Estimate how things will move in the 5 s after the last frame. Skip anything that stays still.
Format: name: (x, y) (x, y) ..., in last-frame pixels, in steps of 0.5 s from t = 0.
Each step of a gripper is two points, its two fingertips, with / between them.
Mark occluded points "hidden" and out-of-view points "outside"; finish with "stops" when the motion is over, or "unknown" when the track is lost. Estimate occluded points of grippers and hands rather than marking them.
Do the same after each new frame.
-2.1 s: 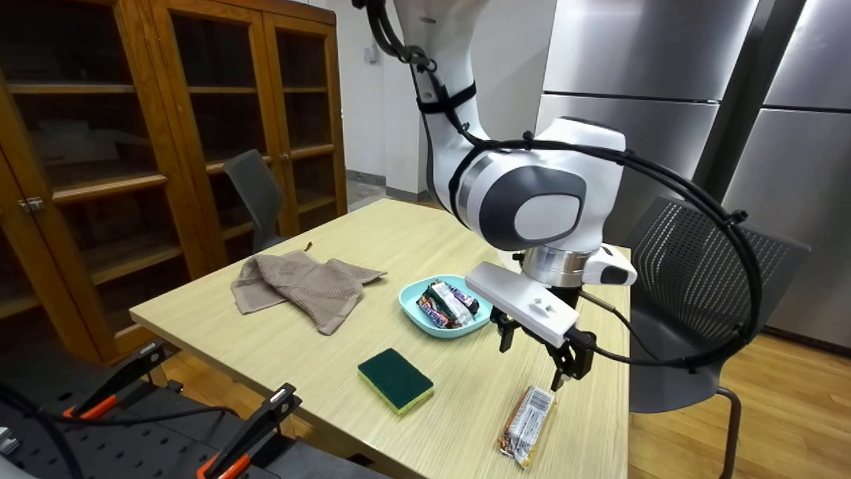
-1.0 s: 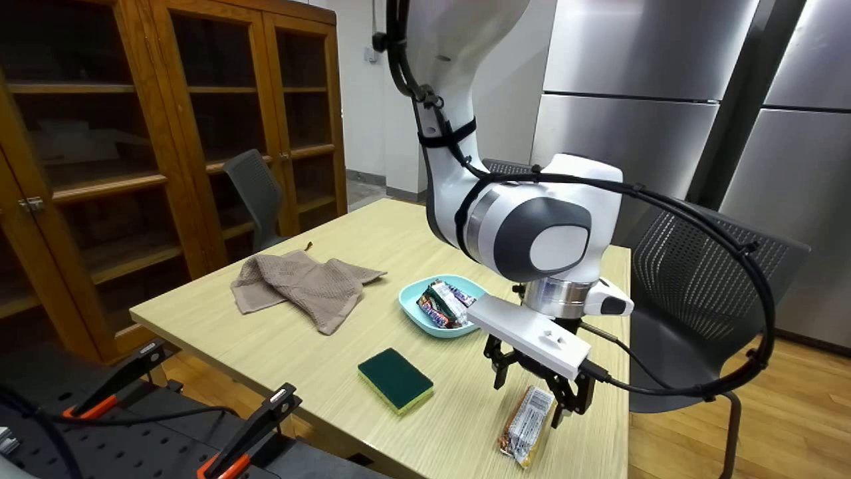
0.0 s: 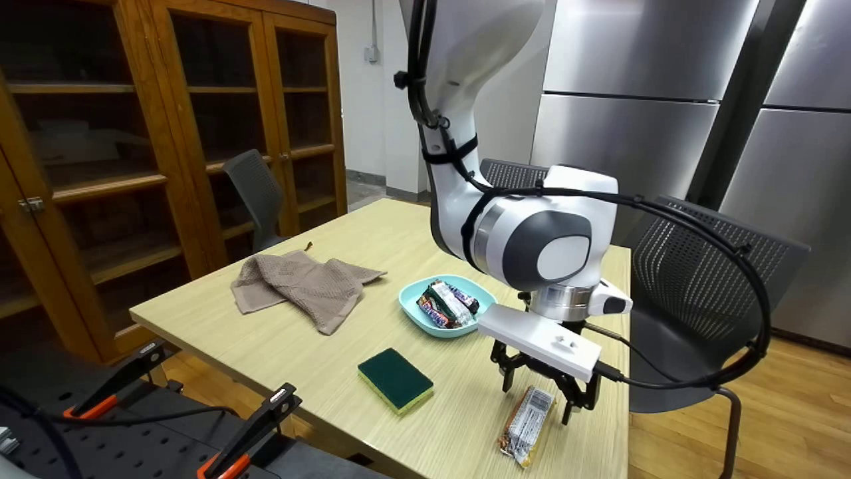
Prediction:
silver and orange snack bar: (527, 426) (527, 425) (522, 407) (510, 363) (498, 321) (485, 281) (478, 263) (477, 263) (475, 267) (477, 272) (480, 276)
gripper: (564, 421)/(508, 393) (556, 419)/(515, 400) (557, 404)/(531, 392) (549, 361)/(525, 350) (519, 315)/(502, 303) (509, 281)/(497, 269) (501, 269)/(493, 256) (500, 270)/(494, 257) (496, 275)/(491, 263) (491, 280)/(486, 268) (497, 285)/(487, 259)

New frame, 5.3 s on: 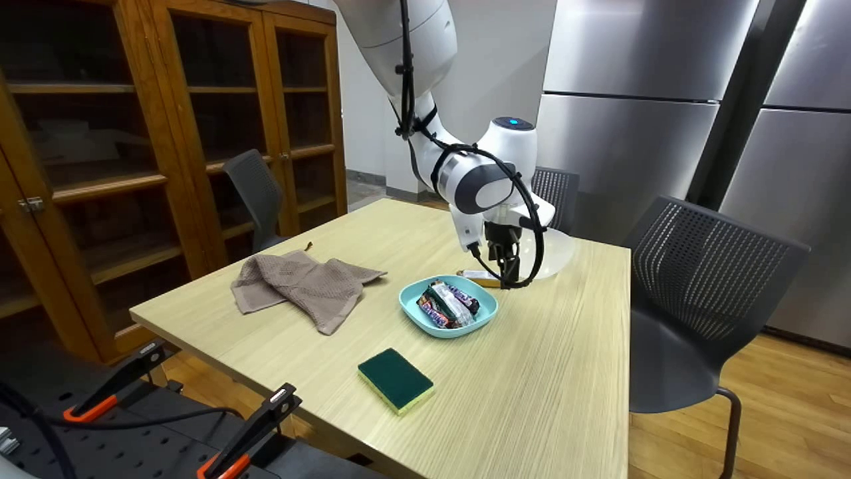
gripper: (506, 288)/(492, 262) (508, 290)/(493, 265) (503, 289)/(488, 264) (492, 278)/(476, 256) (500, 287)/(485, 266) (500, 291)/(486, 271) (495, 288)/(489, 279) (499, 289)/(494, 279) (505, 284)/(503, 273) (499, 282)/(497, 271) (486, 286)/(486, 276)

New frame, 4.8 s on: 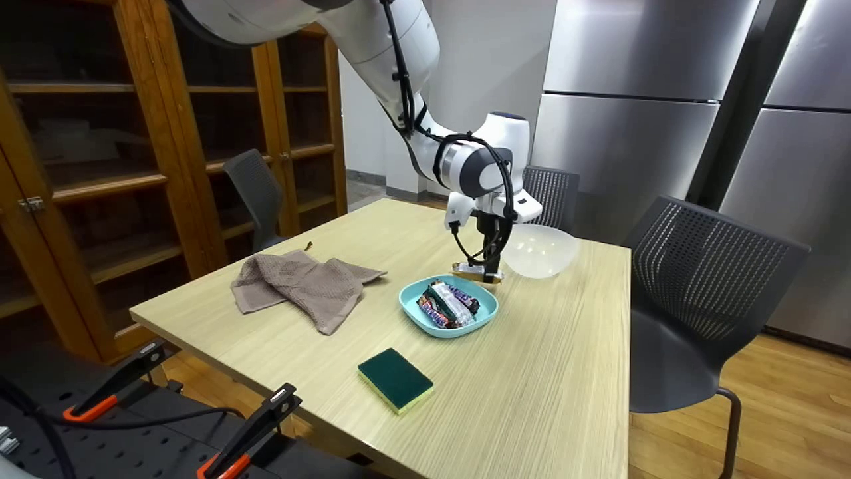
silver and orange snack bar: (477, 273) (474, 277) (471, 284) (470, 287) stops
gripper: (489, 283)/(488, 273) (484, 289)/(485, 279) (480, 294)/(482, 284) (477, 296)/(481, 286) (473, 297)/(478, 288) (467, 301)/(476, 286) (463, 291)/(473, 272) (441, 287)/(449, 267) (413, 292)/(416, 271) (387, 291)/(389, 270) (367, 289)/(369, 268)

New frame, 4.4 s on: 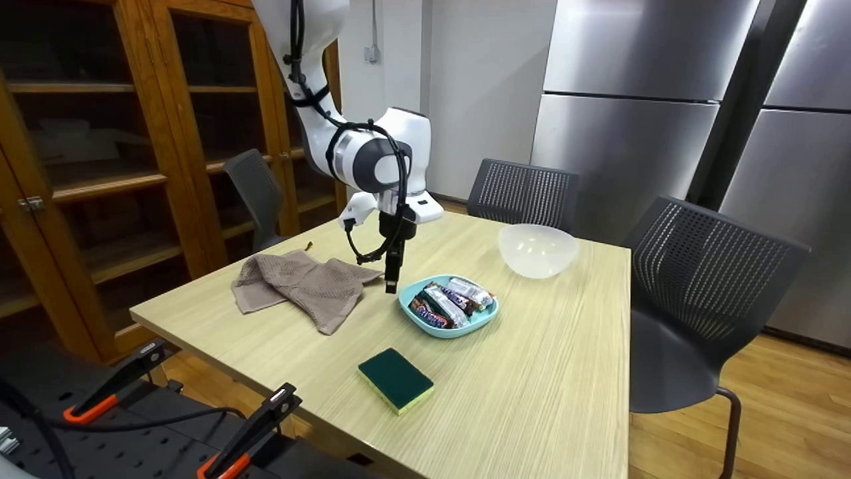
brown towel: (304, 286) (304, 286) (304, 286) (304, 286) (304, 287) (307, 286) (310, 285) (318, 283) (336, 280) (344, 280) (343, 282)
gripper: (393, 293)/(394, 271) (370, 289)/(372, 267) (353, 293)/(356, 272) (345, 297)/(350, 276) (346, 294)/(349, 282) (350, 287)/(350, 287) (358, 281)/(358, 281) (372, 261)/(372, 261) (389, 250)/(389, 249) (400, 248)/(400, 247) (391, 254)/(391, 253)

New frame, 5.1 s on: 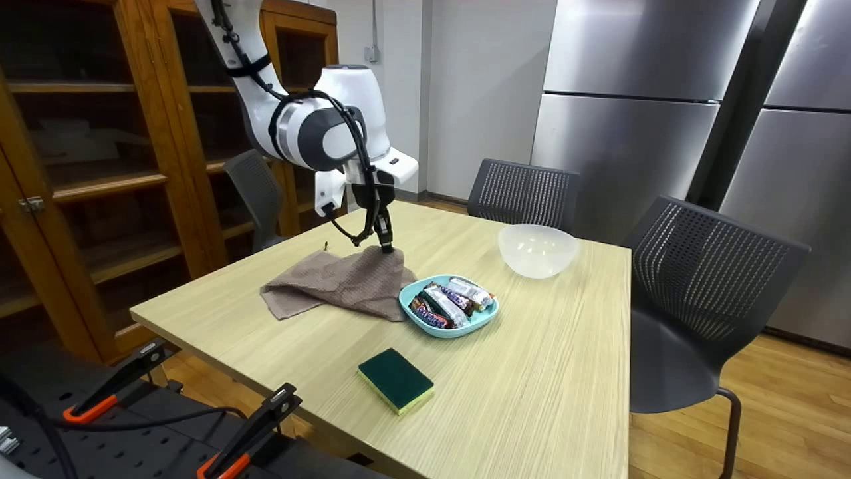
brown towel: (342, 282) (348, 277) (364, 276) (382, 275) (399, 276) (416, 278) (429, 282) (437, 287) (446, 292) stops
gripper: (388, 252)/(388, 251) (394, 232)/(394, 232) (407, 221)/(407, 220) (422, 209)/(422, 209) (432, 206)/(432, 205) (453, 209)/(453, 209) (476, 216)/(476, 216) (492, 227)/(492, 226) (504, 238)/(504, 238) (514, 244)/(514, 243) (509, 235)/(510, 235)

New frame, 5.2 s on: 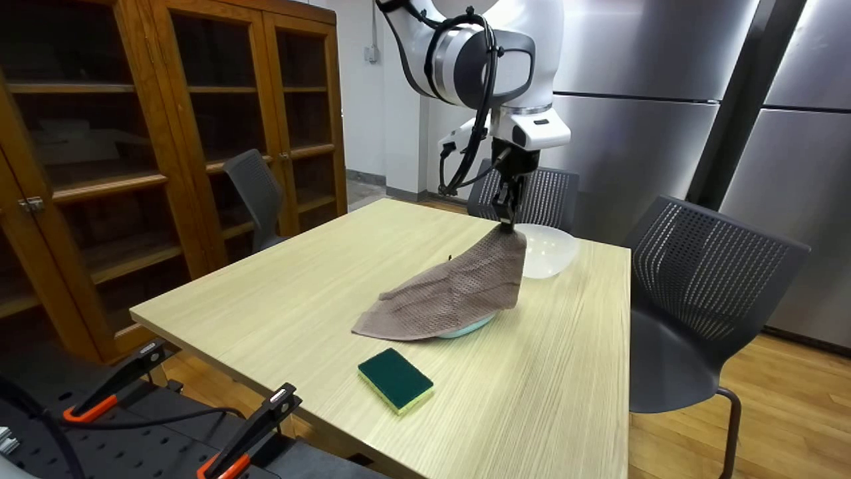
brown towel: (451, 291) (451, 291) (452, 293) (453, 296) (452, 302) (449, 308) stops
gripper: (508, 233)/(508, 233) (508, 232)/(508, 232) (510, 233)/(511, 233) (510, 236)/(510, 235) (512, 244)/(512, 244) (507, 263)/(514, 252) (503, 266)/(516, 242) (494, 265)/(507, 240) (482, 262)/(498, 238) (475, 274)/(491, 247) (461, 287)/(476, 255)

